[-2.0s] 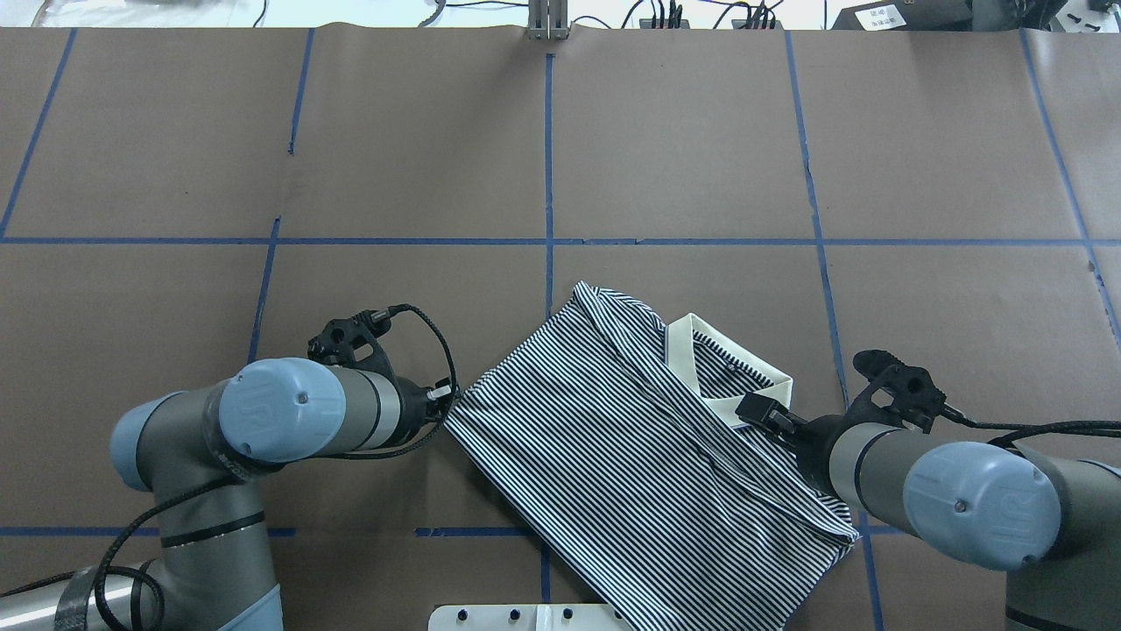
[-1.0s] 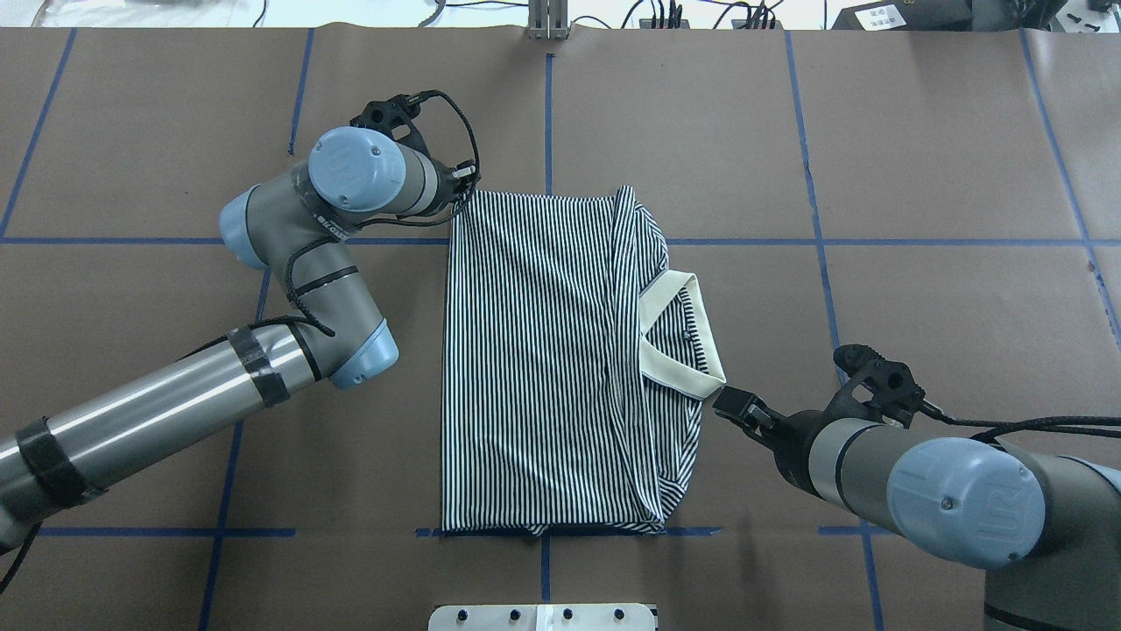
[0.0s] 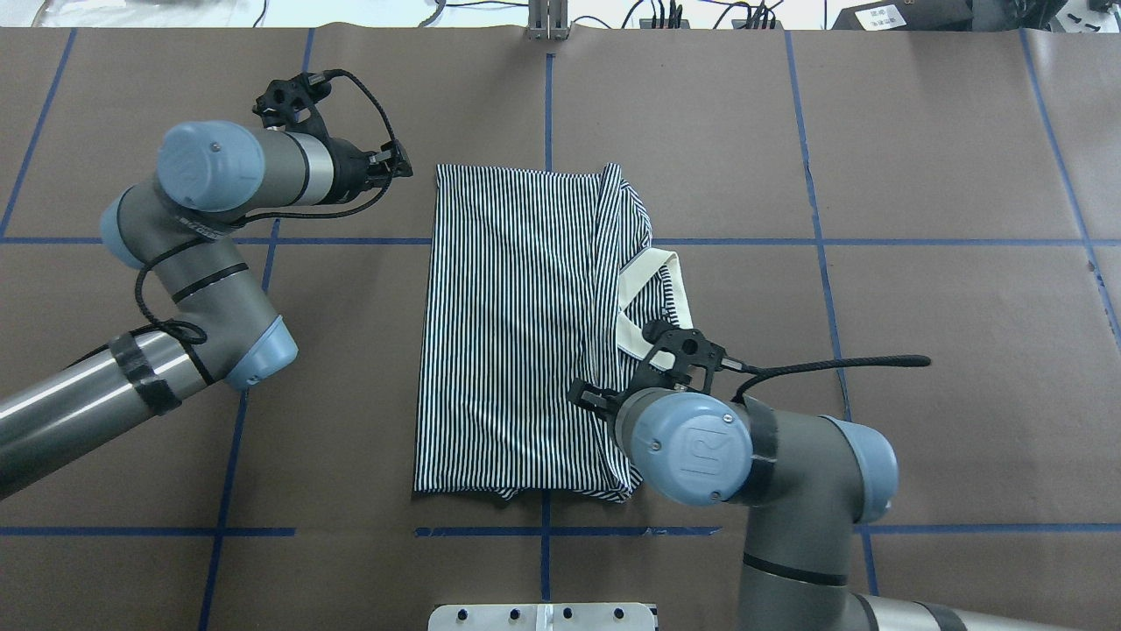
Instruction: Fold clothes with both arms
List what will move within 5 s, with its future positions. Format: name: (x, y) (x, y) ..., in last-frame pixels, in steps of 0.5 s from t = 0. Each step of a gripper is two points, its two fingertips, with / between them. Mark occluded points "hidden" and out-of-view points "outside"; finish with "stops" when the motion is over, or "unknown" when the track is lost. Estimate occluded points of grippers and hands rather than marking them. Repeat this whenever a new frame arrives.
robot's left gripper: (388, 180)/(410, 170) (373, 190)/(395, 179) (371, 191)/(393, 181) (368, 194)/(391, 183) (368, 194)/(390, 183) (369, 193)/(392, 182) (369, 192)/(392, 181) (366, 194)/(390, 183) (360, 198)/(384, 186) stops
robot's right gripper: (594, 398)/(658, 426) (582, 433)/(651, 431) (585, 446)/(652, 435) (592, 451)/(658, 438) (627, 449)/(693, 437) (695, 446)/(762, 429) (640, 410)/(707, 394) (587, 393)/(652, 378) (586, 392)/(650, 377) (602, 385)/(666, 370) (655, 372)/(718, 355)

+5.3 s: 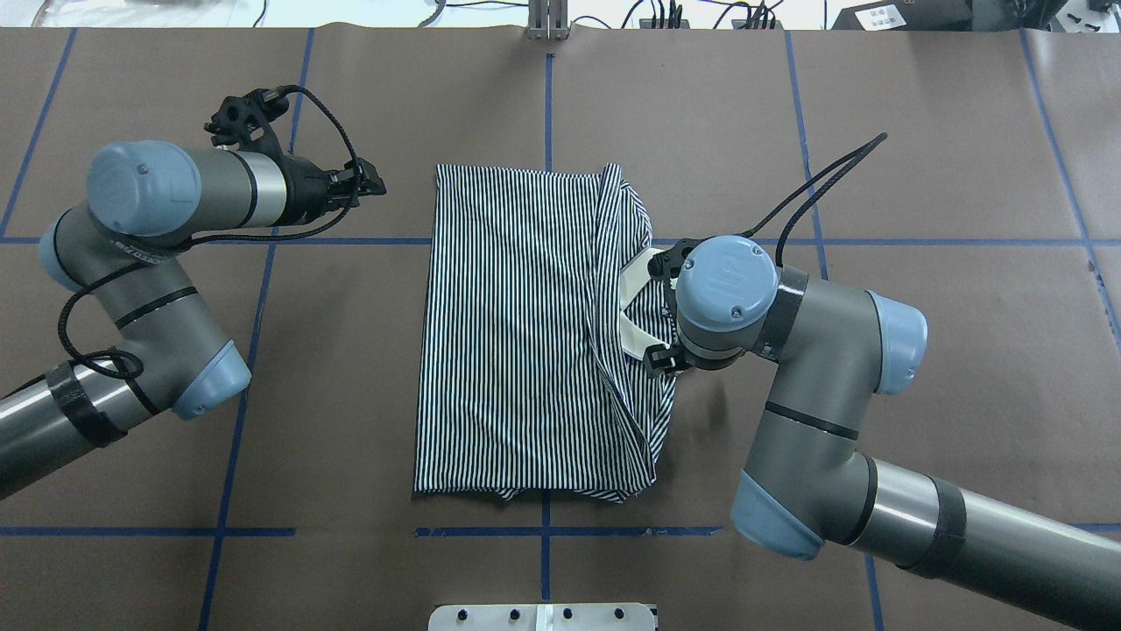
striped shirt with white collar: (543, 333) (543, 333) (543, 333) (543, 333) (543, 333) (543, 333) (543, 333) (543, 333) (543, 333) (546, 333) (566, 334)
robot's right gripper: (669, 368)/(732, 349) (604, 352)/(668, 337) (584, 352)/(647, 338) (592, 356)/(654, 341) (605, 355)/(667, 339) (658, 355)/(720, 336) (642, 342)/(704, 324) (575, 314)/(636, 302) (575, 316)/(635, 306) (603, 310)/(663, 300) (661, 315)/(721, 300)

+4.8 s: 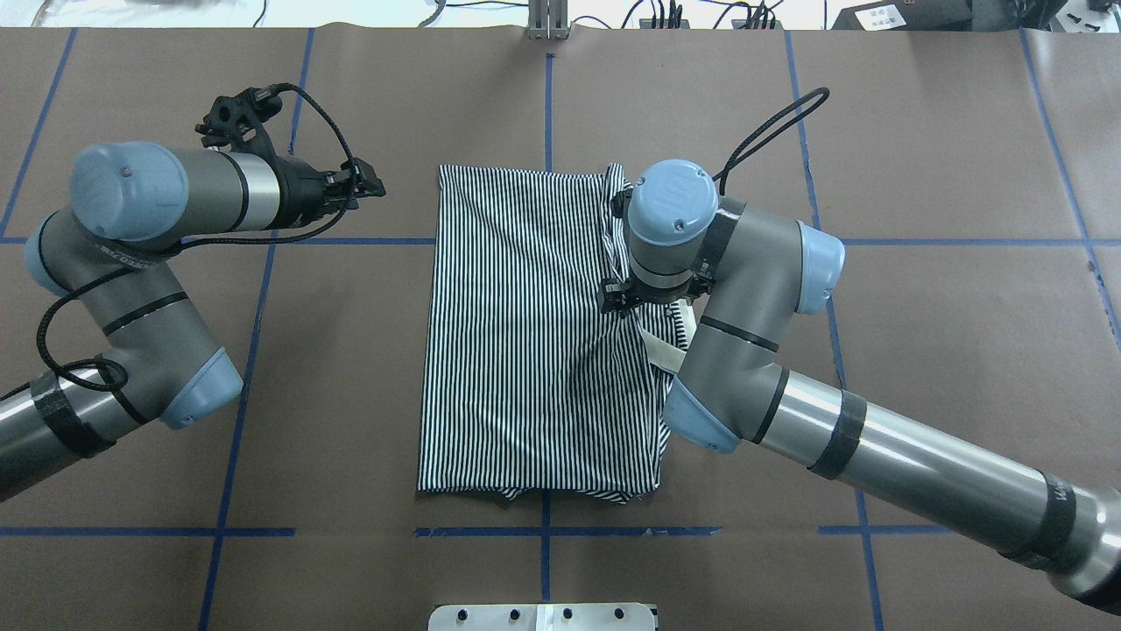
striped shirt with white collar: (548, 333) (583, 334) (597, 335) stops
robot's right gripper: (626, 312)/(687, 300) (679, 309)/(739, 293) (727, 314)/(788, 296) (707, 291)/(769, 272) (650, 248)/(712, 235) (646, 238)/(705, 226) (650, 240)/(708, 228) (658, 241)/(717, 230) (692, 231)/(750, 217) (702, 239)/(764, 229) (674, 312)/(739, 331)

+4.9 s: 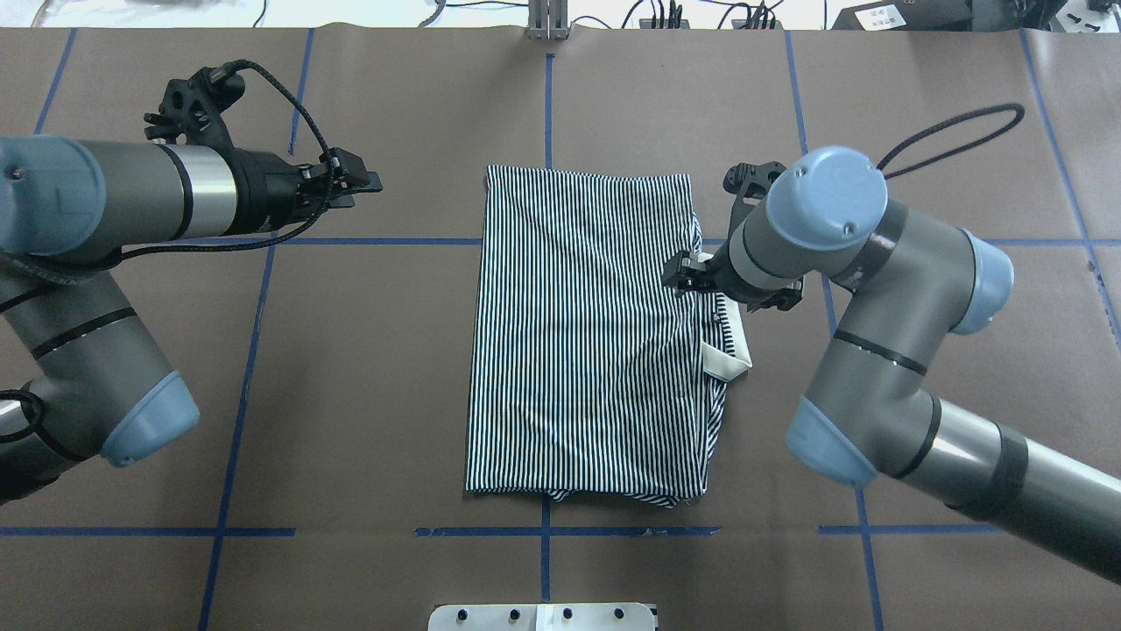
robot's left gripper: (353, 196)/(378, 181) (351, 203)/(376, 189) (348, 209)/(374, 194) (349, 209)/(374, 195) (350, 209)/(375, 195) (357, 217)/(382, 201) (421, 317)/(446, 298) (447, 427)/(475, 408) (453, 468)/(483, 451) (458, 485)/(487, 469) (463, 484)/(483, 473)
robot's right gripper: (680, 293)/(746, 306) (655, 380)/(710, 415) (662, 431)/(707, 465) (673, 443)/(711, 473) (690, 458)/(697, 464) (687, 461)/(689, 463) stops

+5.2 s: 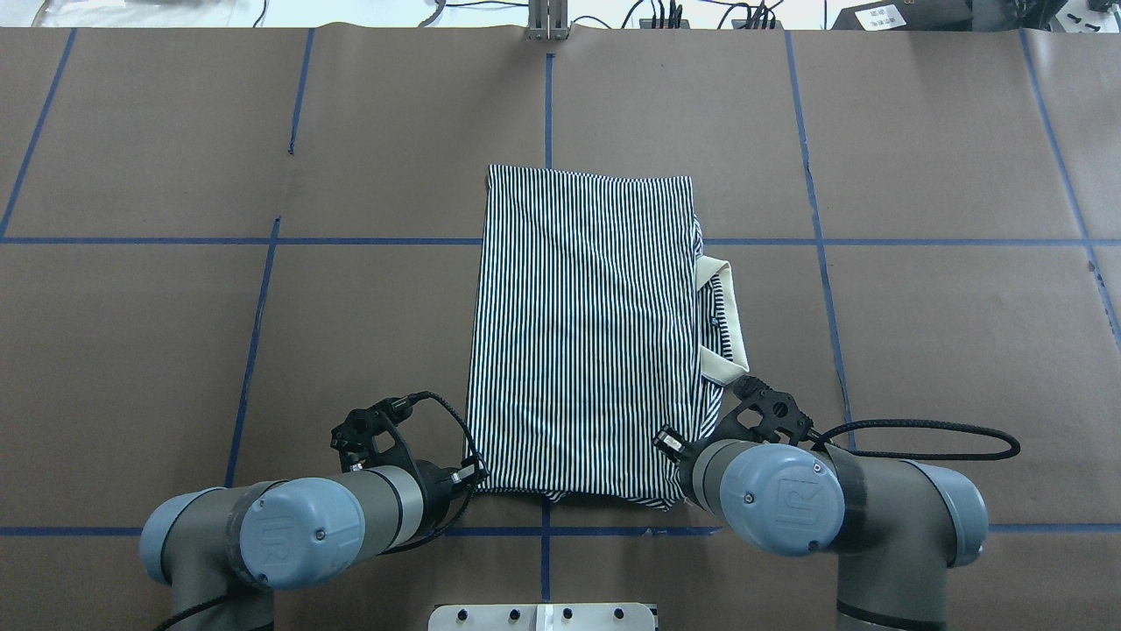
striped shirt with white collar: (597, 335) (597, 335) (589, 349) (580, 365) (575, 359) (575, 315) (571, 308) stops
robot's left gripper: (466, 482)/(480, 474) (474, 476)/(474, 476) (457, 476)/(457, 475) (453, 506)/(454, 506) (449, 461)/(449, 460) (447, 338)/(447, 338) (446, 266)/(446, 266) (426, 185)/(437, 181) (446, 187)/(461, 181) (500, 294)/(501, 294) (505, 316)/(506, 316)
robot's right gripper: (684, 461)/(687, 463) (683, 461)/(685, 463) (674, 463)/(677, 465) (683, 470)/(686, 472) (684, 400)/(686, 403) (665, 293)/(667, 295) (648, 251)/(650, 253) (638, 190)/(655, 204) (641, 151)/(671, 176) (653, 156)/(686, 184) (653, 154)/(687, 184)

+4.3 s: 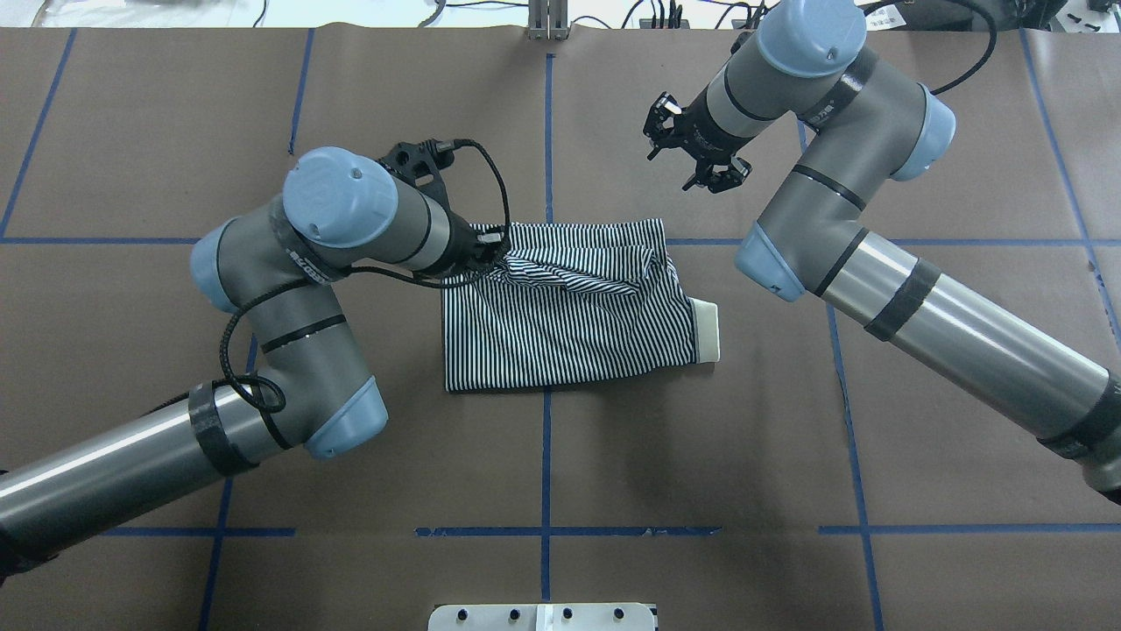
robot's left gripper: (488, 262)/(488, 262) (506, 315)/(506, 315) (505, 308)/(505, 308) (518, 244)/(518, 244) (488, 149)/(488, 149) (432, 133)/(432, 133) (400, 143)/(400, 143) (394, 146)/(395, 146) stops
robot's right gripper: (652, 156)/(684, 183) (653, 154)/(686, 183) (658, 157)/(691, 186) (670, 166)/(703, 195) (684, 181)/(718, 211) (610, 274)/(643, 299) (581, 336)/(581, 336) (570, 304)/(570, 304) (578, 274)/(578, 274) (593, 210)/(593, 210) (626, 144)/(626, 144)

